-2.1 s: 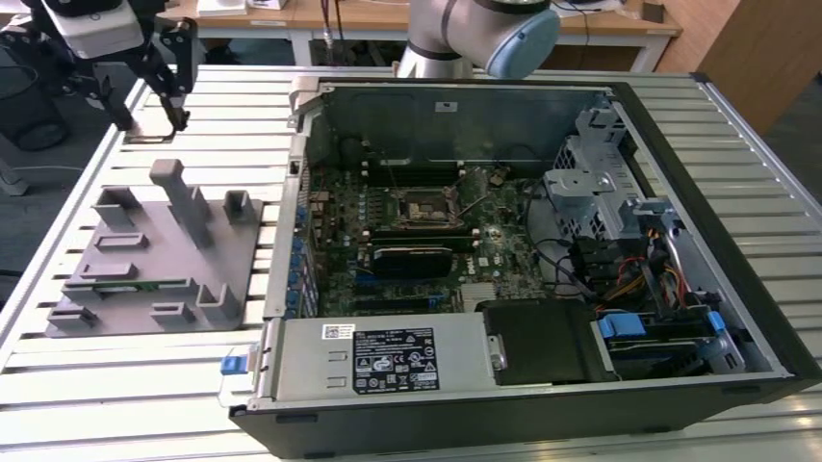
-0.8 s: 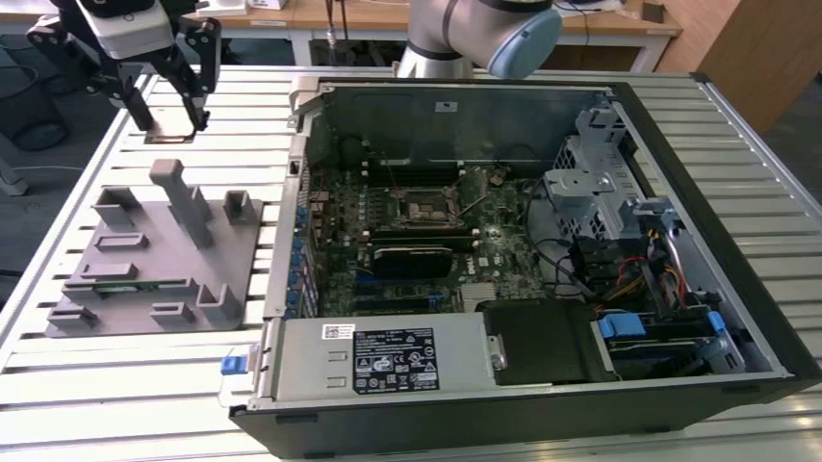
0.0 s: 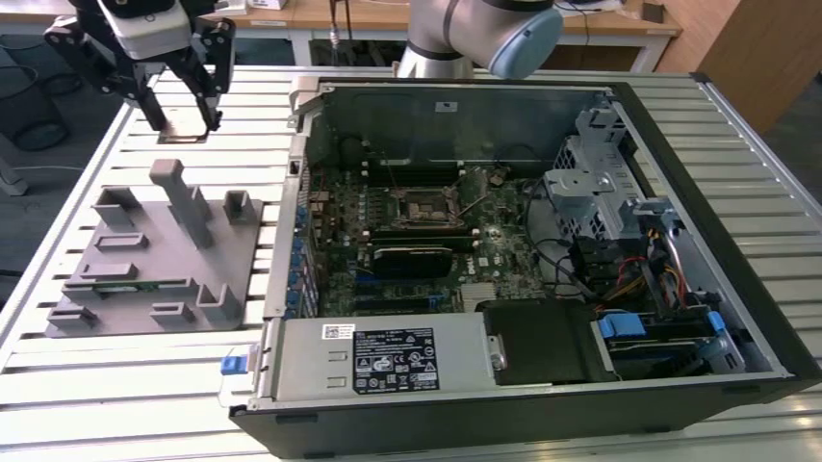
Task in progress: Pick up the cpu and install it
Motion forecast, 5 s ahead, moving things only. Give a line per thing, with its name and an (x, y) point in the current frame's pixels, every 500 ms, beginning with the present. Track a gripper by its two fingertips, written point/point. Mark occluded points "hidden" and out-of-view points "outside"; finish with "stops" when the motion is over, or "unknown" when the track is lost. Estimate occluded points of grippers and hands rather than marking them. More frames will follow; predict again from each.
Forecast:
square silver CPU: (184, 124) (192, 124) (200, 124) (209, 124) (217, 124) (222, 124) (227, 124) (232, 124) (238, 124) (245, 124) (251, 124)
gripper: (217, 148)/(172, 150) (223, 148)/(179, 149) (232, 148)/(187, 149) (241, 147)/(197, 149) (248, 147)/(203, 149) (252, 147)/(208, 149) (256, 147)/(212, 148) (262, 147)/(218, 148) (267, 147)/(223, 148) (273, 146)/(229, 148) (279, 146)/(235, 148)

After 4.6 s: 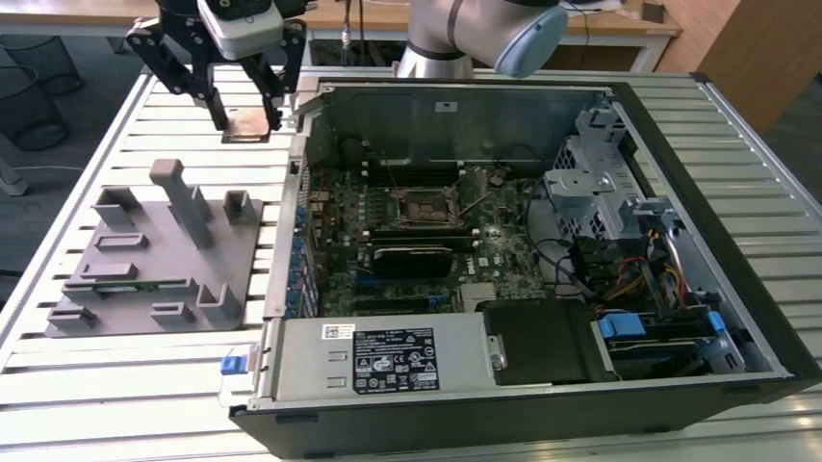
square silver CPU: (247, 124) (252, 124) (259, 124) (268, 124) (279, 124) (300, 124) (320, 123) (341, 122) (362, 120) (383, 119) (399, 116)
gripper: (274, 146)/(230, 148) (280, 146)/(236, 148) (287, 146)/(243, 147) (295, 146)/(252, 147) (307, 145)/(263, 147) (325, 145)/(283, 146) (347, 144)/(305, 146) (369, 144)/(327, 145) (389, 142)/(348, 143) (404, 136)/(363, 138) (419, 131)/(379, 133)

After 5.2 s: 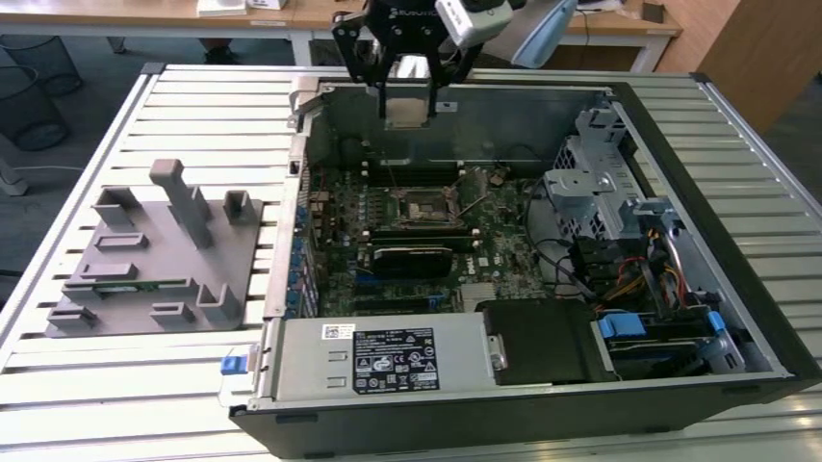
square silver CPU: (406, 114) (424, 112) (430, 110) stops
gripper: (425, 130)/(386, 131) (442, 127)/(403, 129) (449, 124)/(411, 125) stops

